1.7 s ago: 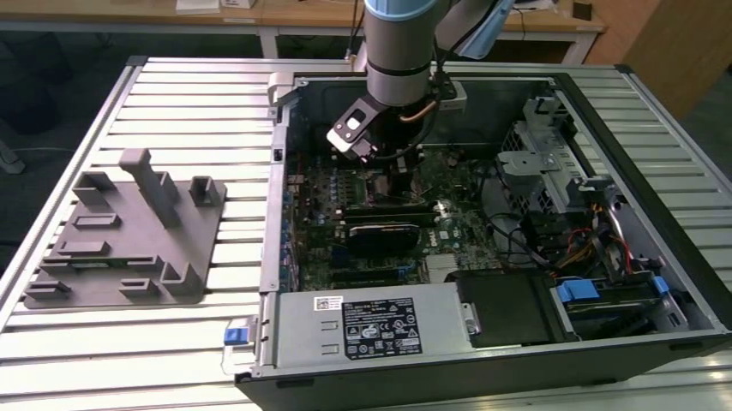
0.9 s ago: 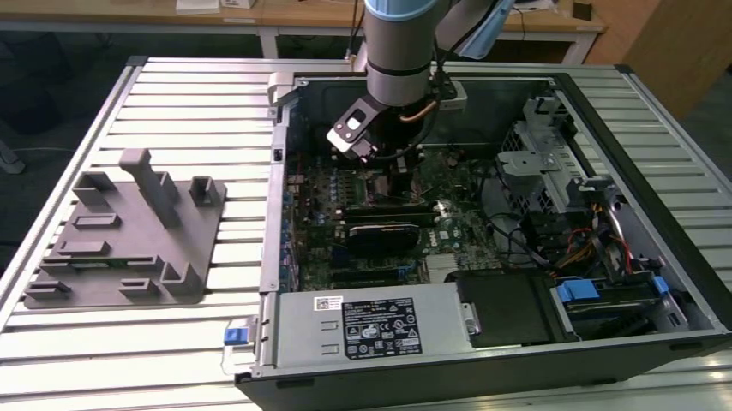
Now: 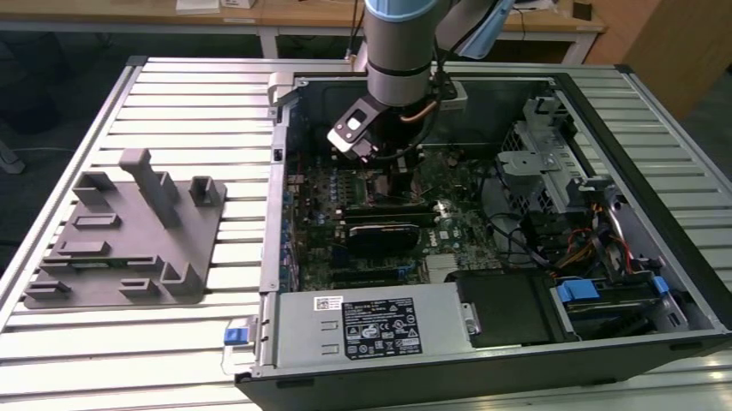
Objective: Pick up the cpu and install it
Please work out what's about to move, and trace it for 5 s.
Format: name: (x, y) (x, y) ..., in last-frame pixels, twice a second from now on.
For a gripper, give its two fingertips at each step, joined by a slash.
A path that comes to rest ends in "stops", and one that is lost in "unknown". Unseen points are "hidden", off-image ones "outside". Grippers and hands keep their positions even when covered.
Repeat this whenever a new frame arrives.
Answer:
gripper: (394, 197)/(390, 176) (394, 198)/(389, 174) (394, 197)/(390, 174) (395, 195)/(390, 171) (395, 192)/(390, 169) (395, 192)/(390, 169) (395, 191)/(391, 171) (394, 187)/(392, 177) stops

